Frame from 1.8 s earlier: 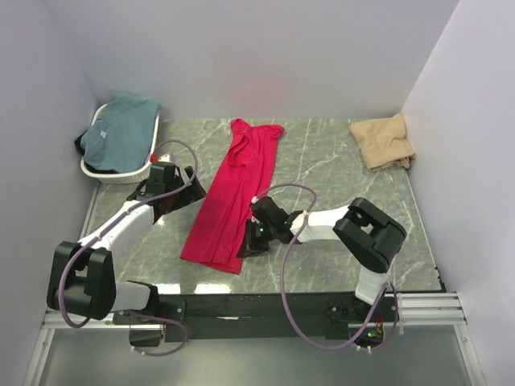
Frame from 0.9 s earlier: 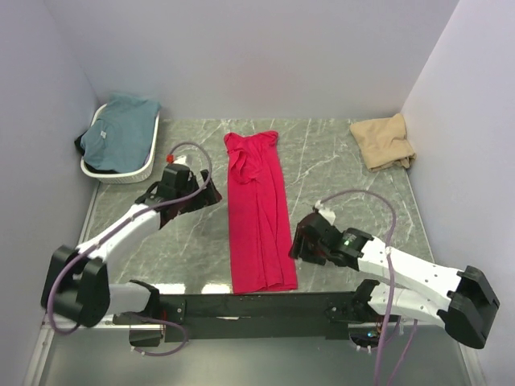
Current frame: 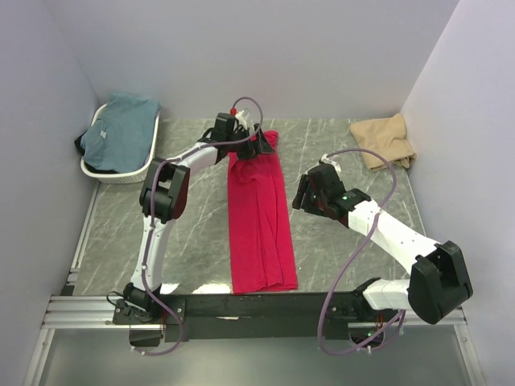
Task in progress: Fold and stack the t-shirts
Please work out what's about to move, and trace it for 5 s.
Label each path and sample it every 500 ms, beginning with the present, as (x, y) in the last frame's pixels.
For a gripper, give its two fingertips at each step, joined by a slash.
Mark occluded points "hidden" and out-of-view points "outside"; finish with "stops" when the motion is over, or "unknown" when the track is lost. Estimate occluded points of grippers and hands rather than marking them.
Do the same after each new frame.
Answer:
robot's left gripper: (259, 156)/(275, 151) (242, 165)/(263, 162) (225, 168)/(248, 165) (226, 156)/(249, 153) (234, 154)/(256, 152) (220, 158)/(242, 156) (217, 155)/(239, 151) (221, 159)/(243, 156) (226, 158)/(246, 155) (240, 158)/(240, 158) (224, 158)/(228, 157)
robot's right gripper: (293, 203)/(310, 207) (292, 206)/(308, 211) (290, 210)/(307, 214) (289, 212)/(305, 217) stops

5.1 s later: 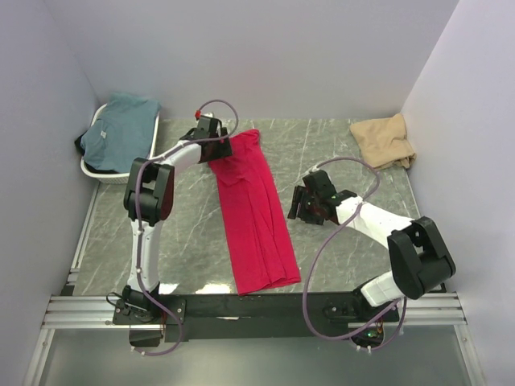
robot's left gripper: (210, 159)/(230, 153) (204, 154)/(225, 146) (213, 146)/(233, 138) (221, 139)/(239, 132) (224, 139)/(242, 132) (229, 139)/(243, 133) (225, 139)/(234, 135) (217, 139)/(234, 133) (215, 179)/(235, 173) (222, 235)/(245, 232) (222, 261)/(245, 257)
robot's right gripper: (289, 216)/(305, 220) (275, 154)/(290, 159) (264, 139)/(279, 144) (259, 146)/(273, 149) (258, 144)/(269, 147) (263, 147)/(265, 148) (275, 144)/(276, 144) (278, 140)/(289, 146) (288, 178)/(301, 184) (292, 232)/(306, 234) (287, 257)/(300, 259)

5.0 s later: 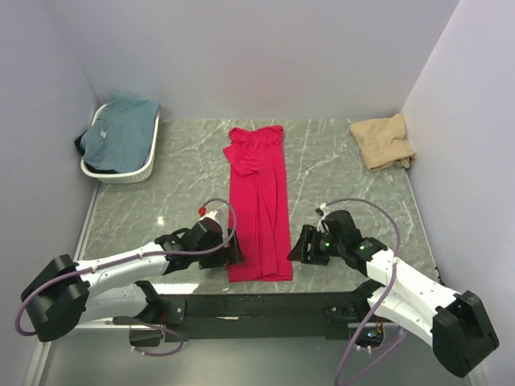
robot's left gripper: (222, 262)/(244, 258) (231, 276)/(252, 272) (235, 279)/(253, 275) (237, 281)/(238, 280) (233, 279)/(248, 275) (238, 276)/(251, 273) (230, 277)/(246, 273) (234, 276)/(243, 274) (236, 275)/(244, 273) (219, 282)/(235, 279) (232, 277)/(248, 273)
robot's right gripper: (287, 257)/(299, 260) (289, 270)/(300, 273) (284, 274)/(292, 277) (287, 276)/(287, 277) (282, 272)/(292, 275) (283, 273)/(286, 273) (290, 273)/(291, 273) (290, 274)/(291, 274) (292, 272)/(293, 272) stops

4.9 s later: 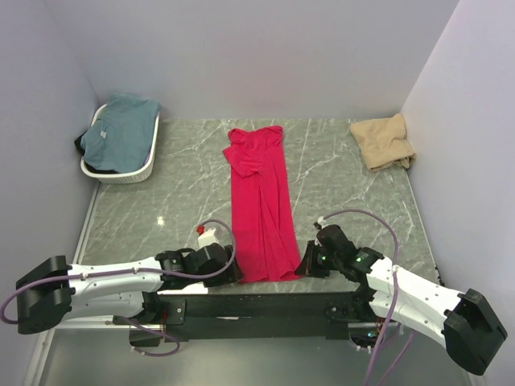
red t-shirt: (260, 205) (260, 206) (259, 213) (259, 212) (257, 200) (257, 194) (257, 191) stops
robot's left gripper: (225, 279)/(243, 275) (240, 276)/(240, 276) (228, 284)/(228, 284) (241, 275)/(241, 275) (231, 242)/(231, 242) (234, 223)/(236, 223) (229, 208)/(231, 208) (232, 201)/(233, 200) (227, 197)/(234, 196) (218, 186)/(237, 183) (229, 208)/(246, 206)
robot's right gripper: (295, 273)/(296, 273) (295, 273)/(296, 273) (296, 276)/(296, 276) (292, 271)/(292, 271) (277, 243)/(277, 243) (281, 220)/(281, 220) (282, 207)/(282, 207) (281, 202)/(282, 202) (284, 195)/(286, 196) (287, 182)/(294, 183) (280, 202)/(287, 203)

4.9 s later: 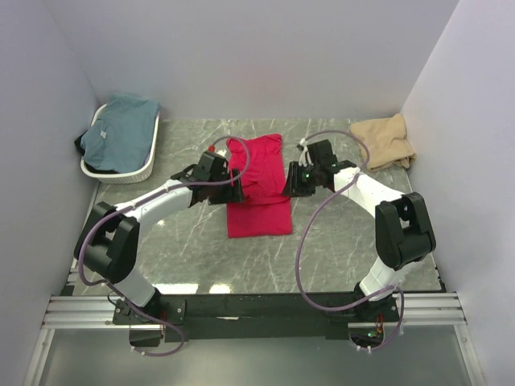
robot's left gripper: (228, 201)/(245, 199) (231, 212)/(248, 210) (237, 202)/(254, 200) (233, 188)/(249, 186) (224, 178)/(242, 175) (213, 222)/(231, 218) (218, 233)/(234, 228) (231, 229)/(244, 225) (236, 230)/(249, 226) (240, 229)/(253, 225) (226, 233)/(243, 226)
robot's right gripper: (281, 194)/(288, 195) (279, 205)/(286, 206) (275, 201)/(281, 202) (272, 186)/(279, 187) (283, 176)/(293, 177) (295, 221)/(305, 223) (291, 228)/(301, 231) (286, 226)/(294, 229) (279, 225)/(286, 228) stops

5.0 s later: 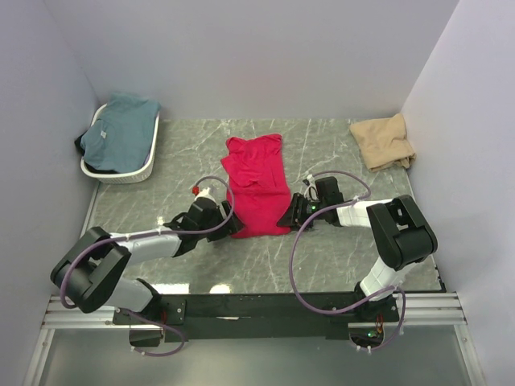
red t-shirt: (257, 187) (257, 187) (257, 187) (257, 188) (256, 192) (256, 199) (256, 206) (257, 206) (256, 200) (256, 194) (253, 187)
robot's left gripper: (226, 233)/(243, 226) (240, 227)/(252, 223) (236, 235)/(247, 231) (243, 234)/(245, 233) (241, 237)/(241, 237) (233, 249)/(233, 249) (230, 248)/(230, 248) (226, 244)/(226, 244) (228, 224)/(228, 224) (225, 193)/(225, 193) (223, 169)/(223, 169)
robot's right gripper: (277, 225)/(284, 228) (281, 227)/(283, 227) (282, 228)/(282, 228) (282, 228)/(282, 228) (285, 229)/(285, 229) (289, 236)/(289, 236) (287, 243)/(287, 243) (286, 241)/(286, 241) (281, 218)/(281, 218) (276, 195)/(276, 195) (272, 171)/(272, 171)

